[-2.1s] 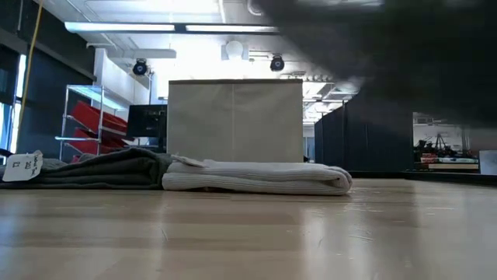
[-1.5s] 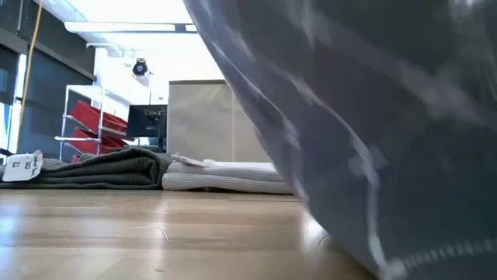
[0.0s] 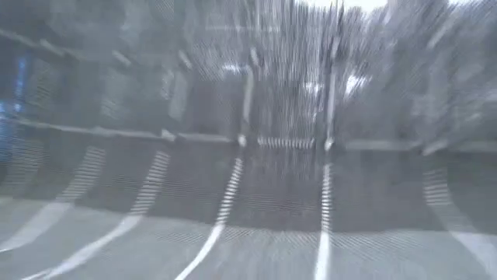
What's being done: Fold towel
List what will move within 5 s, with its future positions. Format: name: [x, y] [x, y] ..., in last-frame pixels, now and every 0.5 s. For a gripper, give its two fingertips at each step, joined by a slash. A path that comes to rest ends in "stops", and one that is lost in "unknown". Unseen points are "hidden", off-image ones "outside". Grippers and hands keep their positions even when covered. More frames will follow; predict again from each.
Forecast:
gray checkered towel: [248, 132] [248, 137] [267, 146] [298, 159] [303, 163] [302, 163] [299, 167] [294, 166] [281, 168] [267, 190] [252, 212]
left gripper: outside outside outside outside outside outside outside [208, 3]/[211, 3] outside outside [0, 66]/[84, 98]

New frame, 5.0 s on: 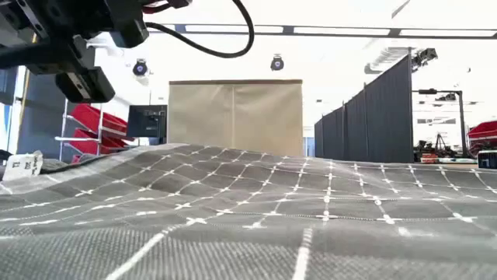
gray checkered towel: [252, 212] [252, 212] [252, 209] [252, 208] [252, 207] [252, 206] [251, 205] [249, 205] [252, 201] [260, 189] [268, 177]
left gripper: [0, 66]/[84, 98] [82, 147]/[141, 130] [20, 185]/[40, 177] [45, 168]/[52, 164] [101, 139]/[102, 135] [157, 110]/[152, 107] [159, 118]/[156, 115] [147, 135]/[150, 133] [134, 137]/[140, 135] [119, 117]/[124, 115] [104, 98]/[109, 95]
right gripper: outside outside outside outside outside [464, 149]/[475, 142] [465, 164]/[474, 158] [466, 183]/[472, 178] [462, 176]/[466, 172] [451, 130]/[456, 126] [440, 84]/[446, 80]

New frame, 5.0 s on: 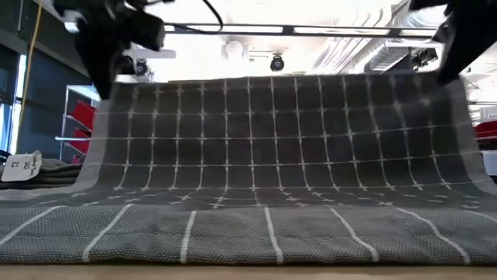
gray checkered towel: [268, 177] [255, 156] [249, 170] [248, 197] [248, 219] [279, 203] [303, 191] [301, 193] [300, 196] stops
left gripper: [104, 98]/[109, 95] [27, 41]/[35, 40] [2, 83]/[4, 83] [0, 105]/[29, 108] [0, 136]/[56, 128] [58, 160]/[90, 155] [108, 177]/[119, 173] [126, 165]/[122, 160] [143, 153]/[125, 147] [163, 140]/[131, 135] [181, 133]/[140, 128]
right gripper: [440, 84]/[446, 80] outside outside outside outside outside [419, 74]/[426, 72] [379, 63]/[387, 76] [339, 53]/[348, 80] [315, 64]/[328, 91] [349, 168]/[367, 158]

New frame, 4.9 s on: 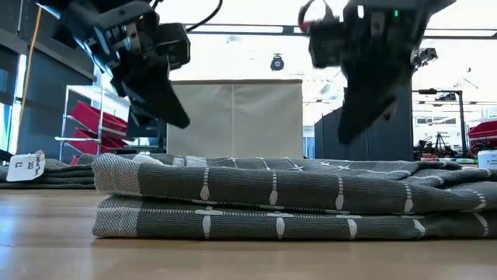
gray checkered towel: [299, 198] [401, 196] [435, 187] [431, 180] [425, 179] stops
left gripper: [186, 127]/[144, 125] [152, 147]/[140, 141] [146, 151]/[141, 145] [147, 151]/[142, 145] [160, 104]/[138, 110] outside outside outside [71, 0]/[75, 31] [94, 2]/[86, 20] [98, 14]/[91, 50]
right gripper: [343, 144]/[373, 124] [446, 172]/[452, 175] [488, 172]/[489, 176] [478, 173]/[481, 175] [432, 143]/[438, 136] outside outside outside [413, 4]/[443, 52] [404, 23]/[426, 65] [400, 35]/[421, 79]

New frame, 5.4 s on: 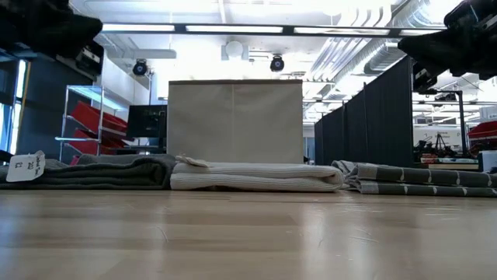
left gripper: [102, 24]/[95, 75] [102, 30]/[95, 82] [104, 44]/[92, 94] [103, 47]/[89, 101] stops
right gripper: [398, 44]/[416, 89] [397, 52]/[417, 93] [395, 64]/[419, 104] [395, 64]/[422, 110] stops

